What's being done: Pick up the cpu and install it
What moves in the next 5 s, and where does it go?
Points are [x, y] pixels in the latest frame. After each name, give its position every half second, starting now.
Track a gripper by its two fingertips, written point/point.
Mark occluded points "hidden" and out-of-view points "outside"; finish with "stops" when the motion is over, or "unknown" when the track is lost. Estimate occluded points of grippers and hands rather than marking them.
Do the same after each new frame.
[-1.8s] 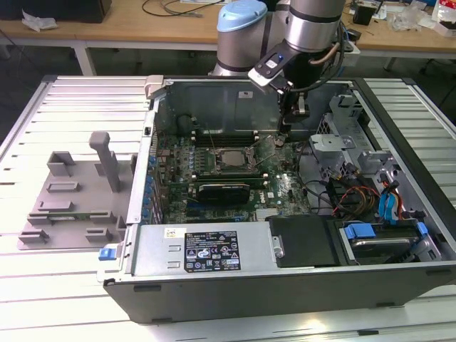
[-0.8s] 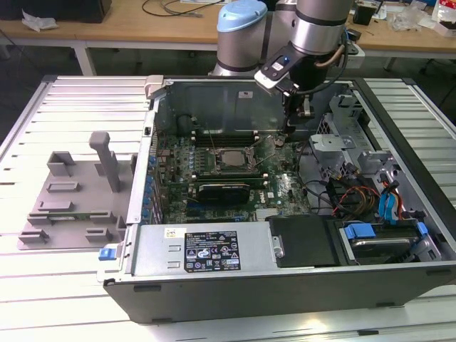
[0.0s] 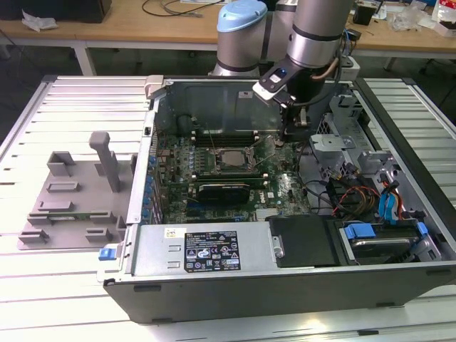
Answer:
metal CPU socket retention plate: [262, 149] [262, 149] [262, 149] [262, 149] [261, 148] [259, 148] [253, 146] [244, 151] [234, 159] stops
gripper: [284, 141]/[284, 141] [283, 144]/[283, 143] [283, 146]/[283, 146] [281, 146]/[281, 146] [277, 146]/[277, 146] [270, 147]/[270, 146] [262, 147]/[262, 147] [251, 147]/[251, 147] [246, 147]/[246, 147] [243, 147]/[243, 147] [242, 147]/[242, 147]

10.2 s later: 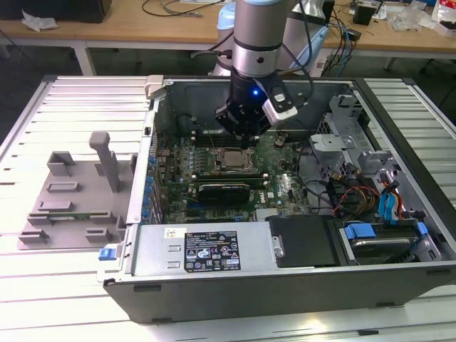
gripper: [244, 149]/[243, 149] [242, 150]/[242, 150] [238, 153]/[238, 153] [233, 155]/[232, 155] [230, 155]/[229, 155] [224, 158]/[224, 158] [222, 160]/[221, 160] stops

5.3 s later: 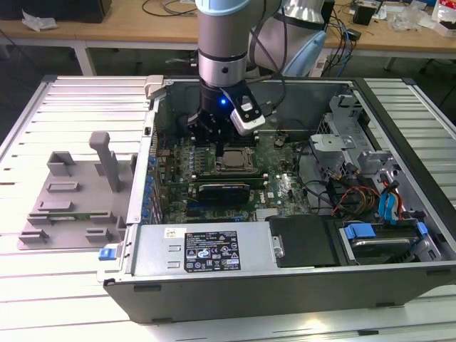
gripper: [219, 158]/[219, 158] [220, 154]/[219, 154] [227, 154]/[226, 154] [234, 154]/[234, 154] [237, 154]/[236, 154] [237, 154]/[236, 154] [237, 154]/[236, 154] [237, 154]/[236, 154] [237, 154]/[236, 154] [237, 153]/[237, 153] [237, 150]/[237, 150]

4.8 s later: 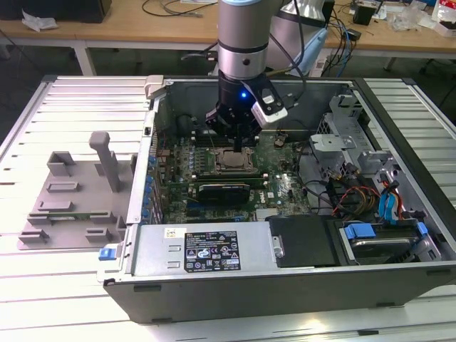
gripper: [237, 151]/[237, 151] [237, 149]/[237, 149] [234, 149]/[234, 149] [229, 150]/[229, 150] [223, 150]/[223, 150] [224, 148]/[223, 148] [224, 145]/[223, 145] [223, 145]/[223, 145] [219, 145]/[218, 145] [214, 145]/[214, 145] [209, 145]/[209, 145]

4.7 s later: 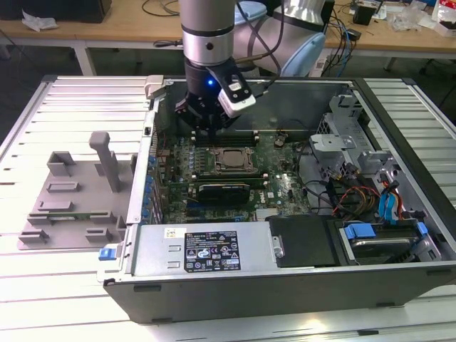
thin metal socket lever: [211, 138] [211, 138] [211, 138] [211, 138] [211, 138] [211, 138] [211, 138] [211, 138] [220, 140] [229, 142] [229, 142]
gripper: [213, 145]/[213, 145] [206, 145]/[206, 145] [205, 145]/[205, 145] [205, 145]/[205, 145] [203, 143]/[203, 143] [201, 142]/[201, 142] [200, 139]/[199, 139] [200, 136]/[199, 136] [212, 132]/[212, 132] [217, 132]/[217, 132] [219, 133]/[219, 133]

